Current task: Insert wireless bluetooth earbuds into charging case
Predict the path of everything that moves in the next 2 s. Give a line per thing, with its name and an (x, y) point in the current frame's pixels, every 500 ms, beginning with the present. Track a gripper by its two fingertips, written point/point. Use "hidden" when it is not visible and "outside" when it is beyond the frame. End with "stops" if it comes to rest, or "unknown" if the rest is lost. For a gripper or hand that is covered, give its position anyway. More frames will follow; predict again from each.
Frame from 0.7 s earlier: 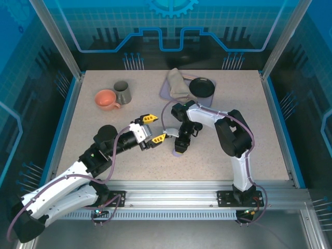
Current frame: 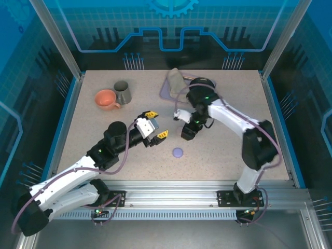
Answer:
robot's left gripper: (157, 114)/(166, 129) (126, 103)/(145, 109) (112, 115)/(130, 117) stops
robot's right gripper: (184, 137)/(188, 129) (210, 121)/(227, 115) (218, 120)/(236, 121) (217, 117)/(234, 117) (217, 116)/(234, 115)

